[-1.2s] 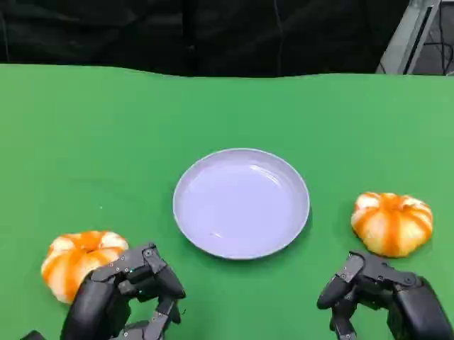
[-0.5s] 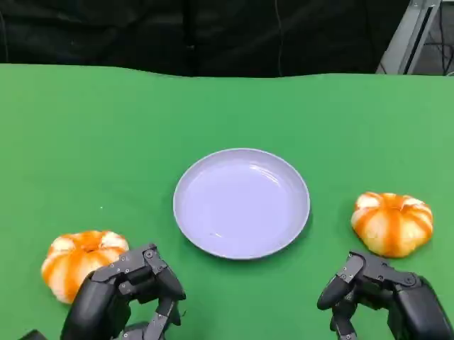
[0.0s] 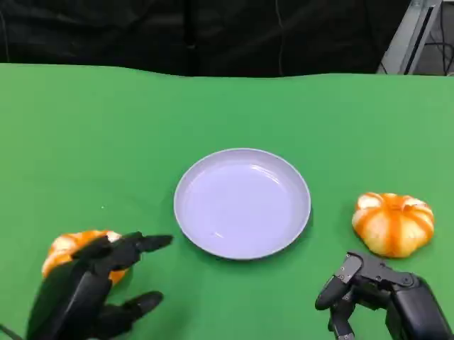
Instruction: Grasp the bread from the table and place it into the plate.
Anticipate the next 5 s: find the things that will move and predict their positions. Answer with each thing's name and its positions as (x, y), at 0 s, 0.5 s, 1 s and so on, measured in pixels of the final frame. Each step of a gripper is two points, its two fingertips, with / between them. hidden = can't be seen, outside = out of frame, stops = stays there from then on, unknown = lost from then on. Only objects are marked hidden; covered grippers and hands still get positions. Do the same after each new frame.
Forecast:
orange striped bread: (85, 266) (85, 266) (87, 265) (116, 240) (146, 214) (177, 193) (220, 190) (231, 200) (224, 212) stops
left gripper: (161, 295)/(172, 239) (118, 292)/(124, 207) (99, 295)/(106, 241) (128, 269)/(134, 222) (157, 244)/(162, 203) (188, 223)/(193, 186) (225, 220)/(238, 178) (227, 225)/(253, 168) (207, 242)/(237, 181) (188, 268)/(203, 229) (177, 284)/(182, 258)
right gripper: (331, 329)/(317, 307) (326, 328)/(313, 306) (326, 329)/(313, 307) (324, 330)/(311, 308) (322, 330)/(309, 308) (320, 330)/(307, 309) (320, 331)/(307, 310) (319, 332)/(306, 311) (319, 332)/(306, 311) (320, 330)/(308, 309) (321, 329)/(309, 308)

